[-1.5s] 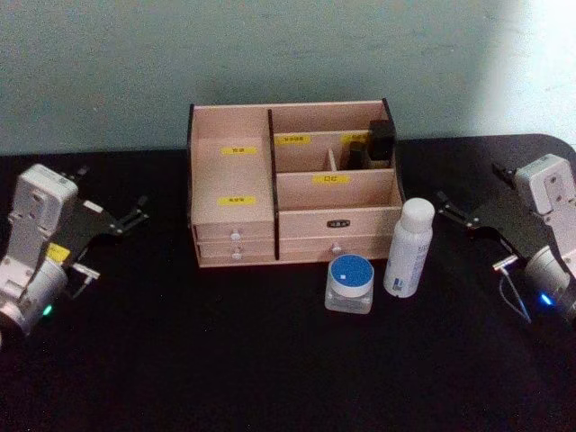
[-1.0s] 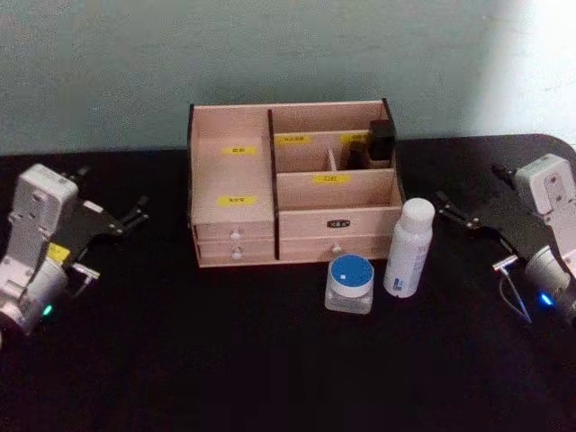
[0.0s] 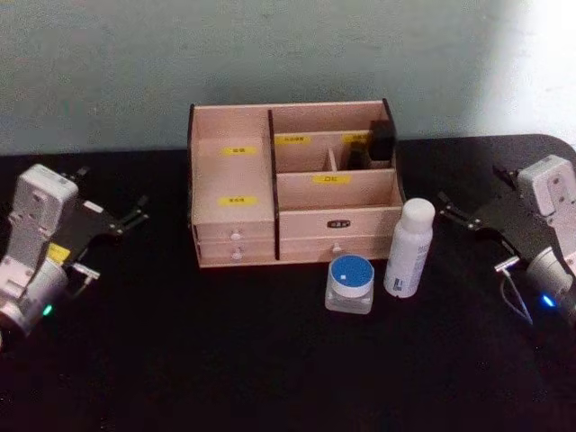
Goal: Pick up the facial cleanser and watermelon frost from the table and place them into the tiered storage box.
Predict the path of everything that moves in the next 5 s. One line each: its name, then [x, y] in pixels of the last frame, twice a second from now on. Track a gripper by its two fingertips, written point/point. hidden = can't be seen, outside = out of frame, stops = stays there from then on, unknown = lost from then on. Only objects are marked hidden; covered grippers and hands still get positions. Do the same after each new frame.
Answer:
white bottle: [409, 248] [409, 248] [409, 248] [409, 248] [409, 248] [409, 248] [409, 248] [410, 247] [393, 206] [376, 166] [359, 125]
robot's right gripper: [445, 194]/[497, 165] [457, 227]/[510, 197] [432, 273]/[480, 239] [401, 264]/[449, 235] [394, 247]/[442, 222] [388, 248]/[435, 222] [391, 245]/[431, 223] [397, 241]/[425, 226] [403, 223]/[431, 205] [383, 162]/[411, 143] [343, 120]/[369, 101]

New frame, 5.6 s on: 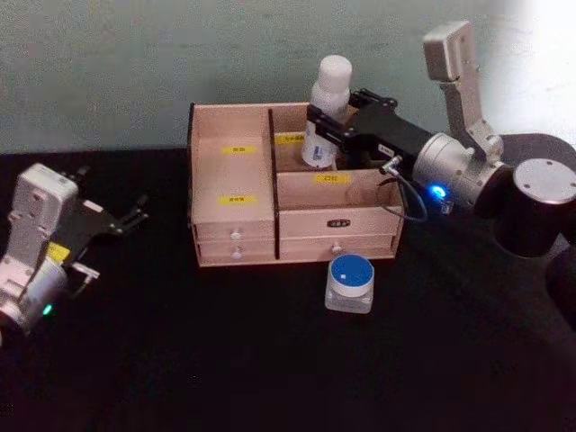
white bottle: [326, 112] [321, 125] [317, 138] [312, 147] [308, 147] [305, 146] stops
robot's right gripper: [312, 107]/[338, 90] [304, 110]/[329, 94] [301, 131]/[324, 115] [301, 145]/[324, 130] [301, 148]/[325, 132] [294, 152]/[333, 127] [296, 148]/[336, 121] [321, 185]/[360, 154] [339, 252]/[375, 214] [352, 299]/[384, 256] [348, 303]/[380, 262]

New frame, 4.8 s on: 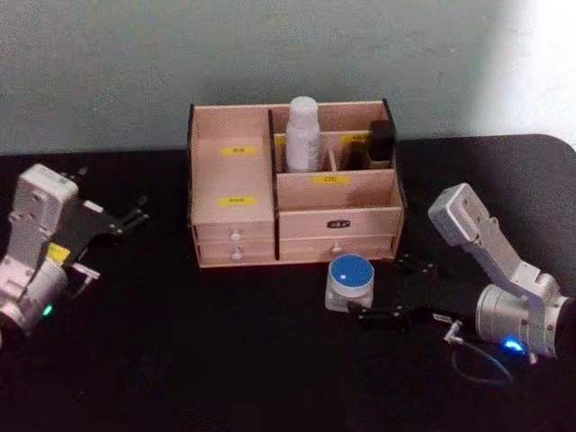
clear jar with blue lid: [349, 284] [349, 284] [349, 284] [349, 284] [349, 284] [348, 283] [337, 260] [313, 203] [284, 169] [254, 155] [246, 162]
robot's right gripper: [352, 304]/[384, 262] [342, 297]/[374, 256] [335, 289]/[367, 250] [332, 291]/[364, 252] [334, 288]/[360, 255] [336, 285]/[359, 257] [325, 262]/[348, 231] [300, 206]/[324, 175] [271, 170]/[294, 140] [240, 153]/[264, 125] [228, 159]/[251, 132]

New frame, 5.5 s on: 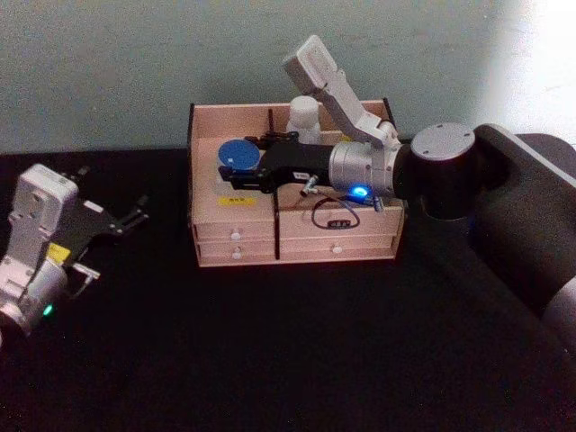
robot's right gripper: [224, 168]/[246, 141] [224, 169]/[246, 142] [221, 174]/[252, 137] [222, 158]/[254, 122] [248, 102]/[289, 68] [334, 81]/[382, 55] [407, 117]/[460, 99] [438, 181]/[491, 168] [436, 216]/[487, 205] stops

